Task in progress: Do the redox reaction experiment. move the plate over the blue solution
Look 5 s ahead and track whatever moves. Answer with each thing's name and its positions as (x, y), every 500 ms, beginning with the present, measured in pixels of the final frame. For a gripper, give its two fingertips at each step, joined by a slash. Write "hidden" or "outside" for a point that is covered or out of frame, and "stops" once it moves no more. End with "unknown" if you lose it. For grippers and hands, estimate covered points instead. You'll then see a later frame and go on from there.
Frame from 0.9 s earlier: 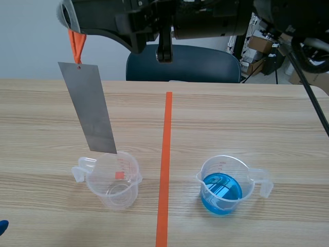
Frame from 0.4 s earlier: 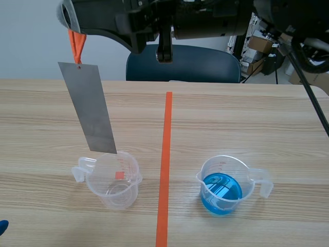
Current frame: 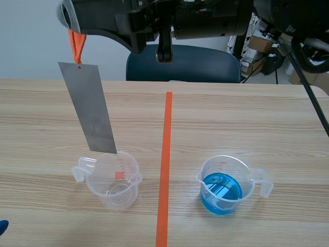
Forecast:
gray metal plate with orange loop: (89, 105) (89, 105) (92, 105) (113, 97) (154, 90) (199, 89) (240, 80) (243, 107) (247, 118) (247, 117) (246, 114)
robot's left gripper: (6, 229)/outside (6, 229)/outside (6, 229)/outside outside outside outside outside outside outside (17, 174)/(17, 174) (81, 173)/(81, 173)
robot's right gripper: (73, 15)/(75, 14) (73, 15)/(75, 14) (76, 16)/(77, 15) (101, 4)/(101, 4) outside outside outside (269, 25)/(269, 25) (278, 35)/(278, 34) (284, 30)/(283, 29) (284, 30)/(283, 29)

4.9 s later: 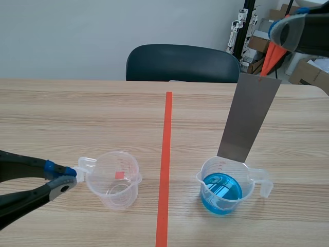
gray metal plate with orange loop: (246, 114) (245, 113) (241, 119) stops
robot's left gripper: (68, 177)/(68, 177) (124, 161)/(124, 161) (131, 139)/(131, 139) (146, 144)/(146, 144) (147, 134)/(147, 134) stops
robot's right gripper: (284, 30)/(283, 29) (284, 29)/(283, 29) (277, 38)/(276, 37) (277, 37)/(277, 37) stops

